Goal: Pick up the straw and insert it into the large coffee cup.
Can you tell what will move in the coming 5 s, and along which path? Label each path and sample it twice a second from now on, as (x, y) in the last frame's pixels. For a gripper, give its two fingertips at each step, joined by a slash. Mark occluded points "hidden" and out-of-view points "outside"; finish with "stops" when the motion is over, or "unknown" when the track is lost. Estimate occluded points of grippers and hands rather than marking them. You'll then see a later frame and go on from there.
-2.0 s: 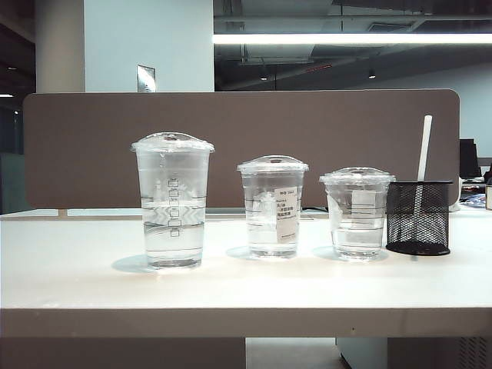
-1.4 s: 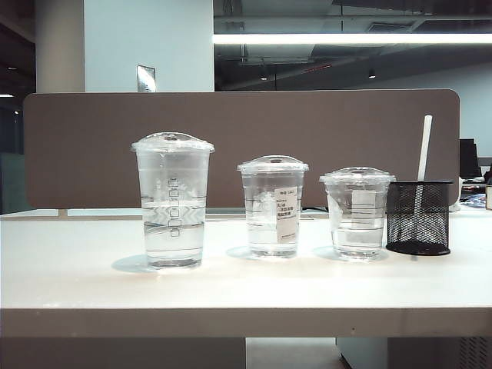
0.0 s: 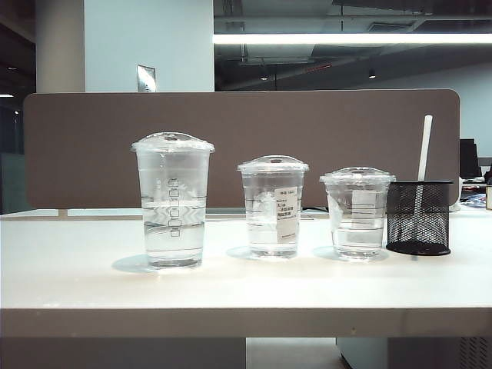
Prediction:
white straw: (421, 181) (421, 181) (421, 181) (421, 181) (421, 181) (421, 181) (421, 181) (421, 176) (420, 151) (407, 63) (288, 12)
robot's right gripper: outside outside outside outside outside (477, 101)/outside (437, 148)/(463, 145) (409, 150)/(434, 147) (406, 132)/(411, 132) (411, 30)/(416, 30) outside

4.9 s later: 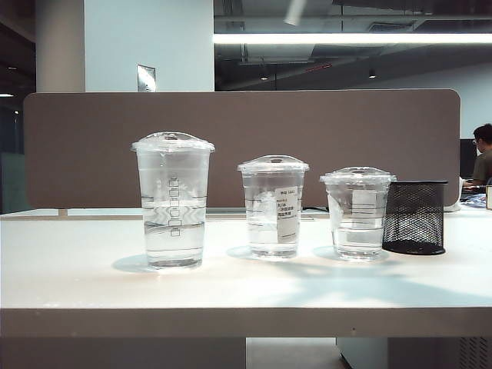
white straw: (296, 11) (221, 21) (191, 32) (181, 61) (173, 113) (166, 174) stops
robot's left gripper: outside outside outside outside outside outside outside outside (62, 13)/(62, 13) (35, 187)/(35, 187) (20, 211)/(20, 211)
robot's right gripper: outside outside outside outside (156, 36)/(161, 40) (128, 41)/(184, 65) outside outside outside (482, 63)/(484, 63) (467, 153)/(469, 153)

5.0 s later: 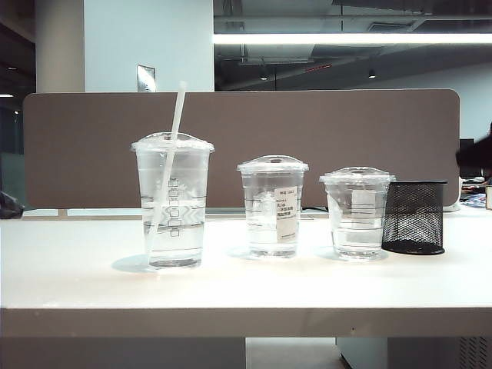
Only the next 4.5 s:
robot's left gripper: (20, 211)/(20, 211) (18, 189)/(18, 189) outside outside outside outside stops
robot's right gripper: (468, 155)/(469, 155) (462, 162)/(463, 162) outside outside outside outside outside outside outside outside

